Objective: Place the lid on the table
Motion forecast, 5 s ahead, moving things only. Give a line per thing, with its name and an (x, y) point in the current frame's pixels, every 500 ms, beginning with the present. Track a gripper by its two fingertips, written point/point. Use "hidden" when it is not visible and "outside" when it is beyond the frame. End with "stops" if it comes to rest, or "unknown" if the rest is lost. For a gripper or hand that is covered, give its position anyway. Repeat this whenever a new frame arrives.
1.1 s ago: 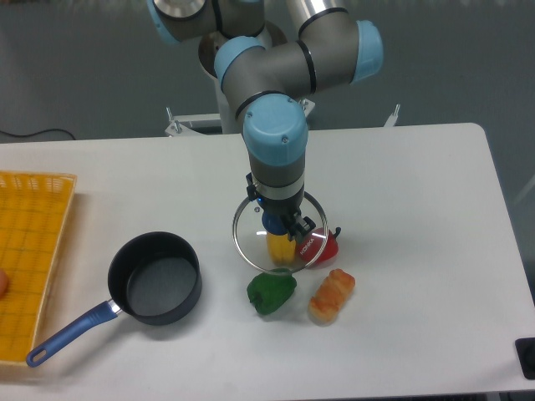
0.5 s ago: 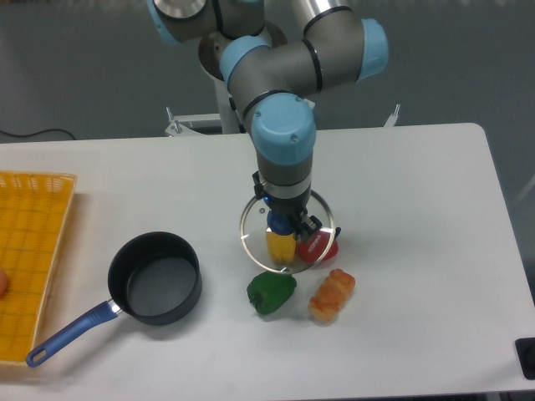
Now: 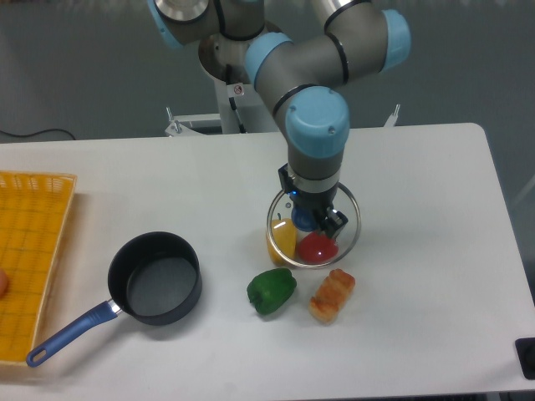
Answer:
glass lid with blue knob: (313, 225) (323, 226) (335, 224) (357, 224) (373, 230) (387, 233) (395, 241) (399, 243) (402, 244) (405, 246) (407, 249)
gripper: (322, 231)/(300, 208) (330, 231)/(310, 209) (341, 229)/(322, 207) (366, 230)/(347, 209) (384, 237)/(366, 215) (399, 237)/(381, 215) (405, 250)/(388, 229) (408, 248)/(391, 227) (411, 250)/(393, 229) (415, 251)/(397, 230) (417, 255)/(399, 235)

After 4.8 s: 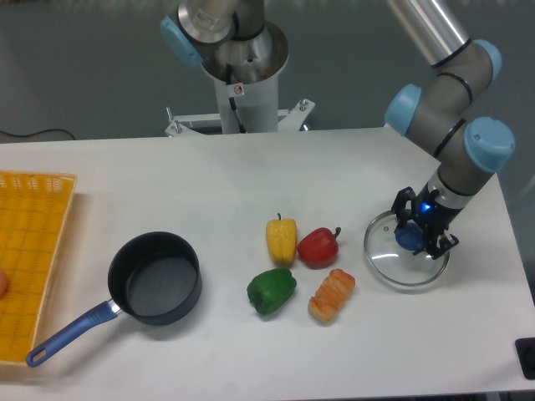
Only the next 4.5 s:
gripper: (416, 253)/(398, 232) (416, 255)/(399, 235) (416, 254)/(399, 234) (416, 253)/(399, 233) (416, 253)/(398, 232) (417, 255)/(398, 232) (423, 258)/(396, 225) (422, 254)/(395, 220) (414, 243)/(388, 209) (403, 237)/(379, 201)

